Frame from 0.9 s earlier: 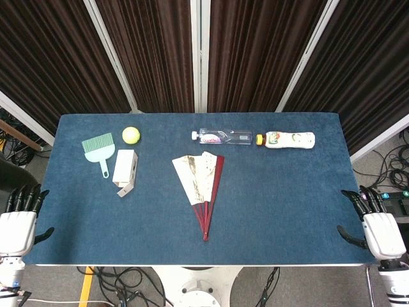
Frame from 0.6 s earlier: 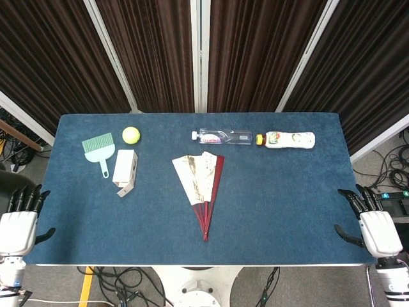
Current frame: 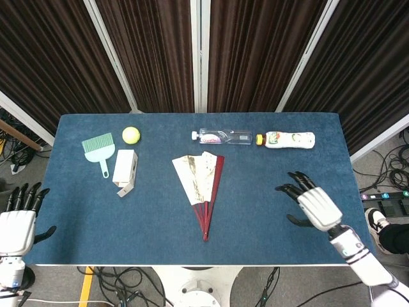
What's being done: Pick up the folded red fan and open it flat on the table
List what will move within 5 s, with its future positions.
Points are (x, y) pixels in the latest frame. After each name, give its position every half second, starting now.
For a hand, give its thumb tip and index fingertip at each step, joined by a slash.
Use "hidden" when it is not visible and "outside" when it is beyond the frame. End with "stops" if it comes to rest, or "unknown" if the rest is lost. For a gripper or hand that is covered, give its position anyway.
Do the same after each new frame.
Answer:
red and cream folding fan: (201, 184) (201, 184) (199, 182) (197, 180) (194, 179) (193, 176) (200, 171) (203, 167) (194, 168) (181, 167) (185, 164)
left robot hand: (56, 226)/(50, 189) (56, 226)/(48, 188) (56, 225)/(48, 187) (56, 226)/(48, 188) (58, 226)/(49, 188) (62, 220)/(54, 183) (88, 207)/(83, 169) (135, 200)/(136, 164) (172, 191)/(171, 156) (181, 180)/(176, 161) (162, 175)/(160, 165)
right robot hand: (287, 216)/(275, 189) (230, 197)/(219, 176) (213, 190)/(206, 175) (211, 188)/(204, 174) (207, 189)/(198, 176) (201, 181)/(196, 174) (204, 172)/(196, 164) (210, 166)/(202, 159) (197, 166)/(189, 157) (183, 166)/(177, 158) (193, 166)/(186, 157)

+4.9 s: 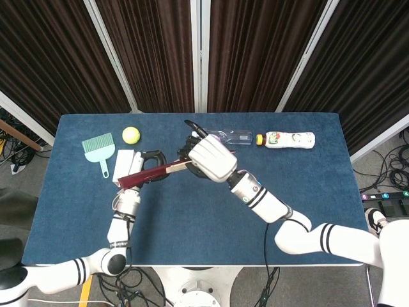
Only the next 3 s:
red and cream folding fan: (182, 165) (195, 162) (208, 165) (220, 179) (226, 190) stops
left robot hand: (166, 173)/(164, 165) (145, 181)/(145, 167) (136, 187)/(139, 171) (148, 191)/(152, 178) (157, 195)/(166, 173) (147, 200)/(156, 165) (99, 200)/(97, 159)
right robot hand: (186, 164)/(179, 155) (224, 174)/(216, 165) (254, 187)/(246, 177) (269, 200)/(261, 189) (278, 209)/(266, 186) (291, 220)/(279, 182) (316, 215)/(317, 176)

